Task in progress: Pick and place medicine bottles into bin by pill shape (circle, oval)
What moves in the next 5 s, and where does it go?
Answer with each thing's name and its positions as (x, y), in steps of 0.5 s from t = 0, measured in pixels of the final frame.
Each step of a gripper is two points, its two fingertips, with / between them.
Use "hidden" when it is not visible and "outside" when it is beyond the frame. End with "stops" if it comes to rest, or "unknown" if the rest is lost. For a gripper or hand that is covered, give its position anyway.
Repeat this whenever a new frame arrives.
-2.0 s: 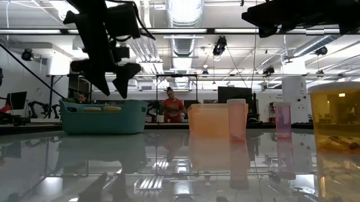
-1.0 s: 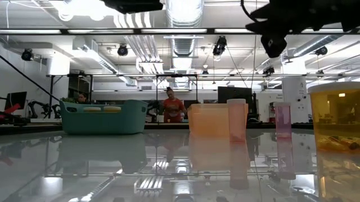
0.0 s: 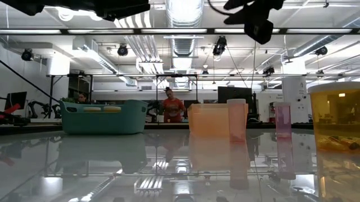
salmon-pink medicine bottle: (237, 120) (237, 120) (237, 120) (237, 120) (237, 120) (237, 120) (232, 102) (223, 87) (219, 90) (222, 106) hidden
robot's left gripper: (148, 6)/(146, 0) (147, 9)/(146, 4) (141, 10)/(138, 4) stops
robot's right gripper: (224, 7)/(224, 19) (250, 52)/(254, 57) (250, 64)/(256, 69) (229, 88)/(248, 96) (225, 107)/(242, 111) (225, 108)/(236, 110) (227, 105)/(235, 107) (207, 66)/(212, 69) (216, 82)/(218, 83) (219, 99)/(220, 100) (220, 107)/(221, 107)

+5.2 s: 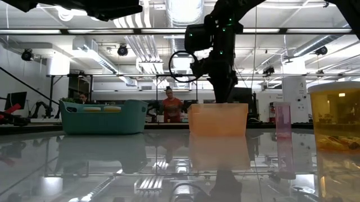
robot's left gripper: (140, 8)/(137, 2) (140, 8)/(137, 2) (140, 8)/(137, 3) (140, 8)/(137, 3) (140, 8)/(137, 3) (140, 8)/(137, 3) (140, 8)/(137, 3) (140, 9)/(137, 2) (140, 11)/outside (141, 16)/outside (73, 62)/(78, 35)
robot's right gripper: (218, 107)/(220, 107) (217, 107)/(219, 107) (214, 98)/(215, 98) (209, 99)/(209, 99) (211, 106)/(211, 106) (211, 110)/(211, 110) (209, 105)/(209, 105) (212, 79)/(212, 79) (209, 38)/(209, 38) (219, 26)/(219, 26) (237, 14)/(237, 14)

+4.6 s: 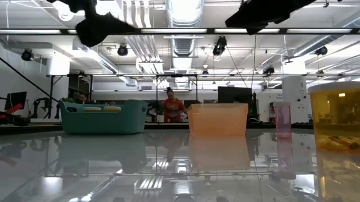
pale yellow medicine bottle: hidden hidden hidden hidden hidden hidden (59, 37) (162, 9) (195, 10) (208, 18) (219, 19)
robot's left gripper: (135, 29)/outside (37, 64)/(40, 38) outside outside outside outside (71, 13)/outside (158, 3)/outside (181, 5)/outside (199, 15)/(203, 10) (205, 21)/(208, 17)
robot's right gripper: (224, 22)/(224, 22) (238, 13)/(238, 13) (239, 18)/(239, 18) (238, 15)/(238, 15) (238, 15)/(238, 15) (240, 19)/(240, 19) (258, 6)/(258, 6) outside outside (264, 11)/(264, 11) (247, 8)/(242, 14)

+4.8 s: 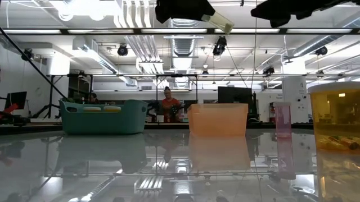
pale yellow medicine bottle: (218, 21) (222, 15) (226, 11) (225, 11) (225, 11) (225, 8) hidden hidden hidden hidden hidden
robot's left gripper: (205, 18)/(208, 14) (208, 17)/(211, 12) (211, 8)/(215, 3) (211, 8)/(215, 3) (211, 10)/(214, 4) outside outside outside outside outside outside
robot's right gripper: (256, 8)/(253, 11) (238, 17)/(234, 22) (235, 16)/(232, 20) (229, 14)/(227, 17) (229, 15)/(227, 17) (229, 18)/(227, 19) (227, 4)/(225, 7) outside outside outside outside

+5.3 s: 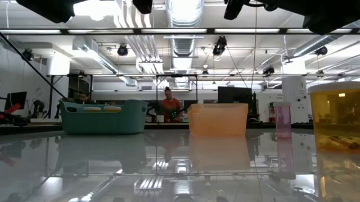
pale yellow medicine bottle: hidden hidden hidden hidden hidden hidden (188, 22) (187, 25) (187, 25) (187, 24) (189, 30)
robot's left gripper: outside outside outside outside outside outside (189, 25)/(191, 21) stops
robot's right gripper: outside outside outside outside outside outside outside/(205, 5) (191, 2)/(192, 13) (183, 7)/(185, 17) (181, 13)/(183, 22) (181, 15)/(182, 20)

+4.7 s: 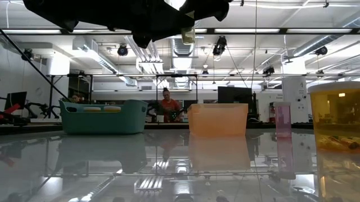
pale yellow medicine bottle: (187, 25) (190, 33) (193, 42) (201, 74) (208, 107) (206, 111) hidden hidden hidden hidden hidden
robot's left gripper: (189, 25)/(190, 21) (187, 25)/(189, 18) (161, 11)/(161, 4) (143, 8)/(142, 1) stops
robot's right gripper: (181, 14)/(183, 22) (181, 15)/(182, 20) (187, 30)/(189, 34) (193, 75)/(197, 77) (201, 96)/(206, 97) (199, 98)/(204, 99) (198, 108)/(204, 109) (197, 99)/(205, 101) (210, 48)/(214, 54) (256, 18)/(256, 34) (287, 59)/(291, 67)

